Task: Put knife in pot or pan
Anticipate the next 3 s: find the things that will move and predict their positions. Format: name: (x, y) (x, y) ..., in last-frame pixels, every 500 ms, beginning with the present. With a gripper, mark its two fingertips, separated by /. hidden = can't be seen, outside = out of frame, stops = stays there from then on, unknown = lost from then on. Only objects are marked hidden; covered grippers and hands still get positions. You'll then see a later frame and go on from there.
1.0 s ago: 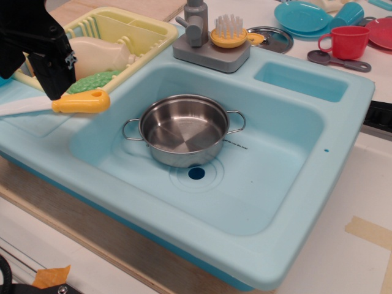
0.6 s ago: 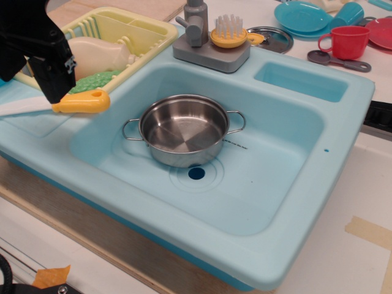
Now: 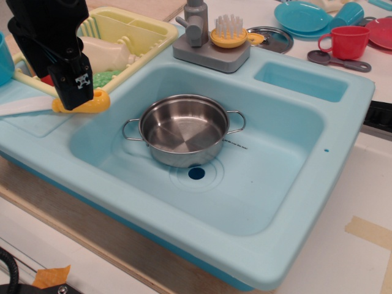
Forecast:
toy knife with yellow handle: (54, 104) (53, 105) (48, 111) (44, 113) (46, 112) (90, 105) (135, 99)
black robot gripper: (78, 105)/(44, 75) (91, 109)/(60, 81) (96, 107)/(71, 83) (92, 104)/(72, 86) (95, 102)/(76, 85) (141, 96)/(122, 80) (186, 90)/(168, 75)

